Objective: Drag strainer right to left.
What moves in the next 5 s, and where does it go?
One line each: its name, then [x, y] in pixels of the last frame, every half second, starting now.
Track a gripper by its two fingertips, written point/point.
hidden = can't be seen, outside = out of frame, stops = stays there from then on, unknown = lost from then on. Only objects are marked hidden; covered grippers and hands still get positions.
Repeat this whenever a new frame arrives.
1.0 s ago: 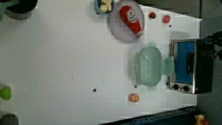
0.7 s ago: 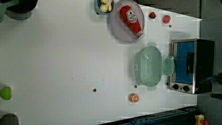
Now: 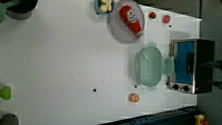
green oval strainer: [149, 67] [149, 67] [149, 67] [149, 67] [147, 66] [138, 67] [128, 67] [118, 68] [108, 67] [100, 64] [88, 68]
black two-finger gripper: [199, 66]/[206, 82] [159, 67]/[166, 82] [145, 58]/[149, 72] [142, 58]/[142, 73] [139, 59]/[140, 75] [128, 60]/[129, 76] [115, 61]/[117, 77] [103, 62]/[105, 78] [93, 60]/[95, 77] [84, 57]/[85, 75] [74, 62]/[75, 79]

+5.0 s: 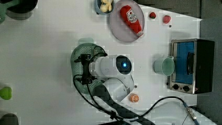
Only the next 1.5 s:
black two-finger gripper: [74, 61]/[76, 79] [71, 63]/[73, 81] [86, 58]/[92, 76] [105, 49]/[113, 67]

